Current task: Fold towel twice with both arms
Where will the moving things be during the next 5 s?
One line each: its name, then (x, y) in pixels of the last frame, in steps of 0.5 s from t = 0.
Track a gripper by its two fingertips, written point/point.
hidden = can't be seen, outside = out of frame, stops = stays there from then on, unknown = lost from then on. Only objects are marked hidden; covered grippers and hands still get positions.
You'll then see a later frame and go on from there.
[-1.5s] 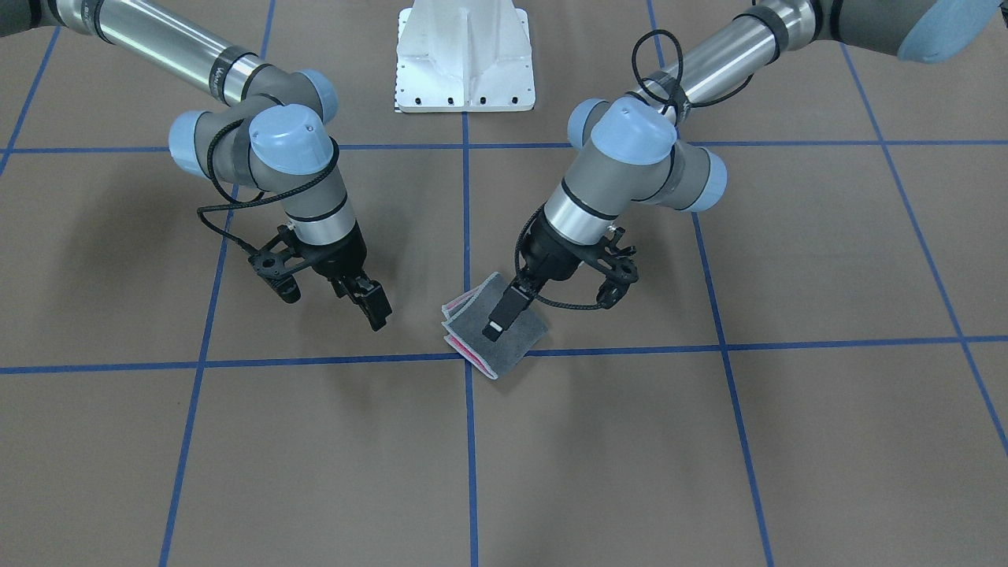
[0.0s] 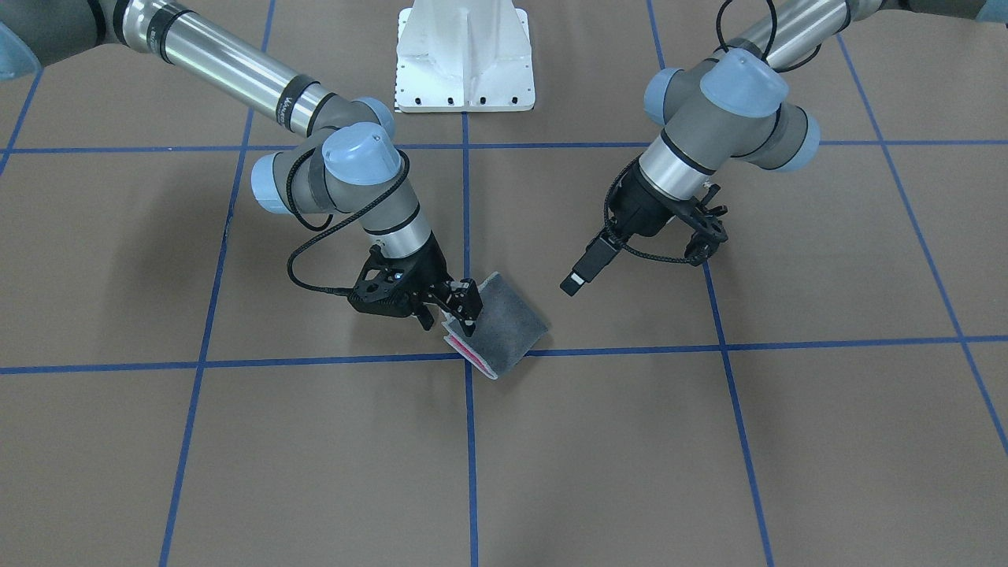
robot's left gripper: (586, 266)/(566, 291) (586, 266)/(565, 291) (585, 266)/(564, 291) (585, 266)/(564, 291) (584, 266)/(563, 291) (583, 266)/(562, 291) (583, 266)/(562, 291) (581, 265)/(560, 290) (579, 267)/(558, 292) (564, 277)/(542, 303) (552, 291)/(528, 317)
robot's right gripper: (470, 331)/(430, 325) (468, 338)/(440, 334) (465, 340)/(444, 338) (463, 342)/(443, 339) (456, 341)/(451, 340) (457, 339)/(456, 339) (457, 330)/(457, 330) (460, 320)/(460, 320) (456, 317)/(456, 317) (459, 314)/(446, 312) (441, 304)/(421, 302)

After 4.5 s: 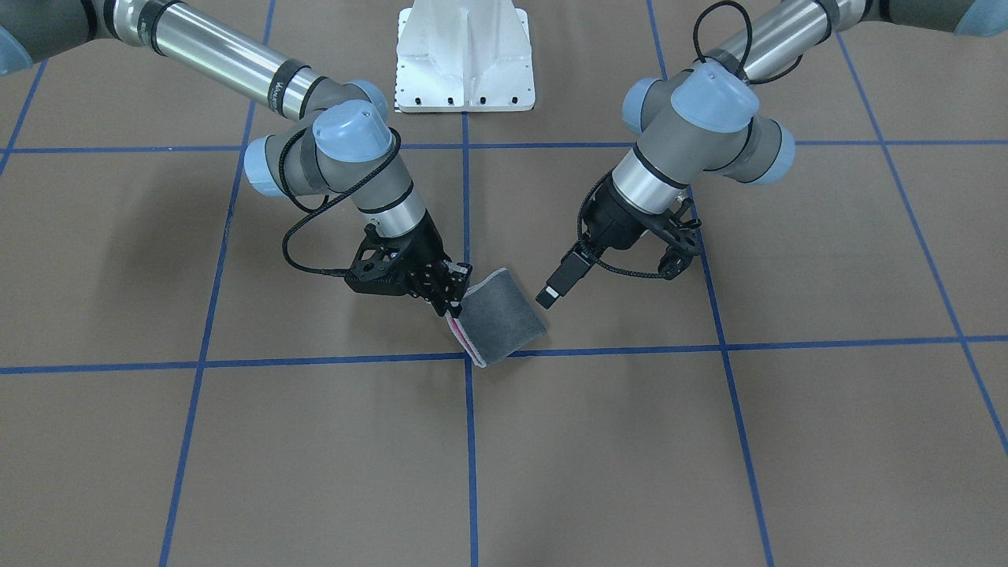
robot's left gripper: (564, 277)/(541, 303) (548, 294)/(524, 320) (522, 316)/(499, 336) (509, 309)/(486, 326) (510, 303)/(486, 320) (510, 295)/(486, 311) (520, 279)/(497, 294) (579, 287)/(555, 301) (729, 314)/(692, 322) (915, 314)/(857, 313) outside/(962, 261)
robot's right gripper: (458, 314)/(445, 312) (435, 303)/(412, 300) (386, 298)/(341, 291) (378, 302)/(333, 294) (376, 304)/(331, 296) (374, 306)/(330, 298) (373, 308)/(328, 299) (318, 331)/(271, 322) (159, 351)/(105, 348) (4, 331)/outside outside

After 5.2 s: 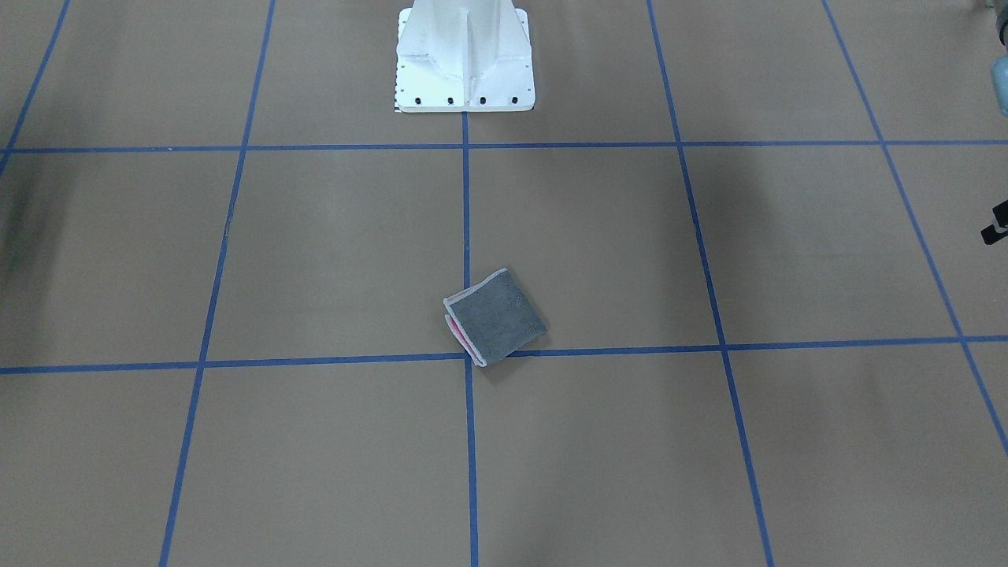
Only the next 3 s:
robot's left gripper: outside/(985, 240) outside/(990, 220) outside/(987, 207) outside/(986, 207) outside/(987, 210) outside/(1003, 208) outside

